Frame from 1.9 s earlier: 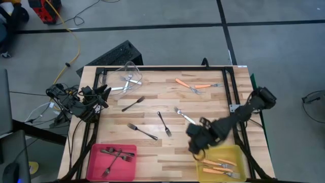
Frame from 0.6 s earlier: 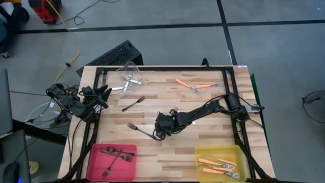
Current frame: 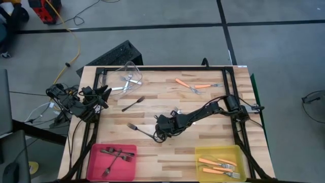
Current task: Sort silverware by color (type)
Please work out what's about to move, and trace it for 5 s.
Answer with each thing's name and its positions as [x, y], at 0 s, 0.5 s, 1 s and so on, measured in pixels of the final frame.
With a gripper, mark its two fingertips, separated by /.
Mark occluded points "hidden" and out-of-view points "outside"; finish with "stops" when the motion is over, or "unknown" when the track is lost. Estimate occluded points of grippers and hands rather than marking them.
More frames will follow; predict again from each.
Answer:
dark metal fork: [164, 125] [163, 126] [158, 119] [147, 114] [136, 119] [127, 125] [124, 130] [119, 131] [110, 145] [109, 140] [109, 143]
robot's right gripper: [164, 126]/[165, 124] [165, 124]/[165, 123] [159, 118]/[159, 118] [146, 114]/[146, 114] [137, 119]/[137, 119] [127, 126]/[127, 125] [122, 133]/[122, 133] [117, 131]/[117, 131] [109, 144]/[109, 144] stops

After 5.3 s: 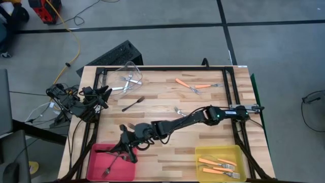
dark metal fork: [111, 151] [115, 156] [118, 161] [118, 156] [118, 155] stops
robot's left gripper: [108, 86]/[112, 89] [109, 86]/[112, 89] [109, 87]/[112, 89] [109, 87]/[112, 89] [109, 87]/[112, 89] [109, 87]/[112, 89] [109, 87]/[112, 89] [109, 87]/[112, 89] [110, 88]/[113, 90] [114, 94]/[116, 96] [114, 93]/[116, 95]
robot's right gripper: [111, 152]/[111, 152] [114, 158]/[114, 158] [118, 162]/[118, 162] [118, 157]/[118, 157] [119, 155]/[119, 154] [119, 155]/[119, 154] [120, 156]/[119, 154] [119, 155]/[118, 150] [123, 121]/[121, 115] [159, 71]/[159, 66] [194, 66]/[196, 62]

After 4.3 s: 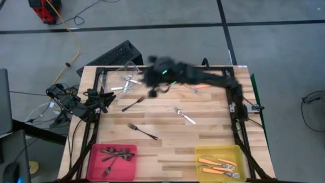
robot's right gripper: [136, 81]/[136, 76] [189, 65]/[190, 60] [193, 85]/[195, 81] [183, 112]/[184, 108] [182, 113]/[185, 108] [182, 91]/[185, 87] [177, 96]/[180, 92] [151, 102]/[153, 96] [177, 88]/[179, 83] [198, 78]/[200, 72] [200, 87]/[201, 82]

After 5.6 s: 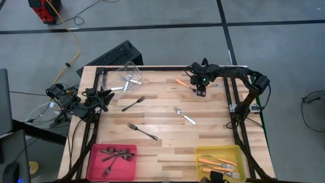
orange-handled fork: [188, 86] [188, 86] [188, 86] [188, 86] [188, 86] [188, 86] [188, 86] [188, 87] [183, 90] [179, 93] [179, 93]
orange-handled fork: [209, 86] [209, 86] [209, 86] [209, 86] [209, 86] [209, 86] hidden hidden hidden hidden [193, 90]
robot's right gripper: [199, 90]/[200, 85] [199, 89]/[200, 83] [201, 88]/[202, 83] [207, 82]/[207, 82] [201, 83]/[201, 83] [201, 86]/[201, 86] [200, 85]/[200, 85] [197, 86]/[197, 86] [175, 90]/[175, 90] [180, 90]/[182, 88] [184, 88]/[185, 87]

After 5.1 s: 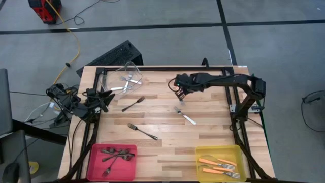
orange-handled fork: [179, 93] [179, 93] [179, 93] [179, 93] [179, 93] [179, 93] [179, 93] [177, 93] [174, 94] [170, 95] [168, 95]
robot's right gripper: [186, 88]/[186, 87] [195, 82]/[195, 82] [192, 87]/[191, 82] [187, 91]/[187, 84] [192, 85]/[193, 84] [192, 88]/[192, 88] [188, 90]/[188, 90] [189, 89]/[189, 89] [182, 94]/[182, 94] [170, 92]/[170, 92] [181, 86]/[181, 86]

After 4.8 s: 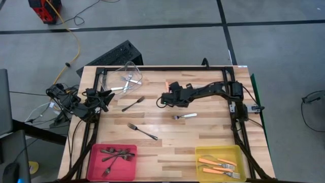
orange-handled fork: [168, 95] [168, 95] [168, 95] [168, 95] [168, 95] [160, 100] [155, 103] stops
orange-handled fork: hidden hidden hidden hidden [183, 95] hidden hidden hidden [173, 100] stops
robot's right gripper: [177, 87]/[177, 87] [181, 87]/[182, 87] [179, 91]/[179, 91] [174, 90]/[174, 90] [176, 87]/[177, 87] [165, 98]/[165, 98] [162, 101]/[164, 97] [168, 95]/[169, 88] [170, 103]/[170, 96] stops

